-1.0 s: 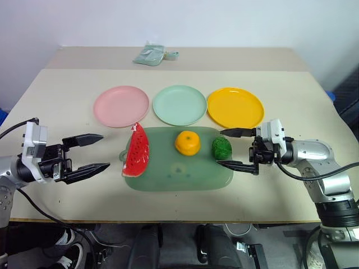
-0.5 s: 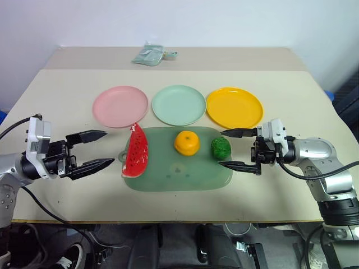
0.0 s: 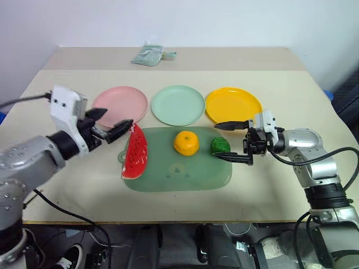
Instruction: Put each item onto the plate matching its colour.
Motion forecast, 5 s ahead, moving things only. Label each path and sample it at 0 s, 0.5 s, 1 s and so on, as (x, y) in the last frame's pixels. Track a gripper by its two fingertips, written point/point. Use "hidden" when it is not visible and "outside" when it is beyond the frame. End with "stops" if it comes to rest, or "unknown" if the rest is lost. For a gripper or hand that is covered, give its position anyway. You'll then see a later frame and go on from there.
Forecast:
red watermelon slice: (136, 152) (136, 152) (138, 153) (129, 125) (118, 93) (117, 98) (114, 99) stops
orange: (187, 143) (187, 143) (187, 143) (187, 143) (187, 143) (187, 143) (187, 143) (187, 143) (187, 143) (186, 139) (186, 122)
left gripper: (108, 109)/(134, 120) (121, 138)/(145, 136) (128, 145)/(145, 146) (120, 118)/(135, 120) (109, 90)/(123, 91) (119, 96)/(133, 102) (139, 96)/(152, 115) (147, 109)/(156, 133) (151, 123)/(158, 148) (149, 129)/(156, 155) (149, 128)/(156, 155)
right gripper: (214, 126)/(212, 154) (213, 128)/(210, 156) (214, 129)/(211, 157) (213, 120)/(208, 147) (211, 102)/(200, 128) (211, 101)/(199, 125) (214, 113)/(206, 137) (219, 119)/(212, 142) (201, 119)/(193, 143) (190, 123)/(180, 143) (190, 113)/(179, 130)

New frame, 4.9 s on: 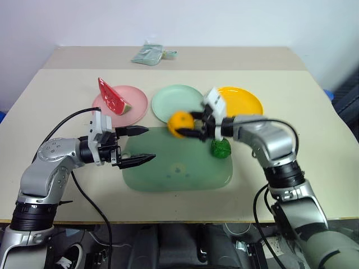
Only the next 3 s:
orange: (181, 124) (207, 116) (233, 108) (238, 106) stops
bumpy green lime: (222, 148) (222, 148) (222, 148) (214, 136) (201, 117) (181, 108) (191, 104)
left gripper: (149, 129)/(156, 156) (149, 124)/(156, 150) (148, 118)/(155, 144) (145, 117)/(152, 143) (144, 117)/(152, 142) (141, 115)/(152, 139) (135, 117)/(145, 141)
right gripper: (187, 114)/(176, 131) (202, 109)/(191, 128) (217, 105)/(206, 125) (209, 119)/(201, 139) (200, 108)/(191, 126) (182, 102)/(171, 115) (197, 101)/(185, 120)

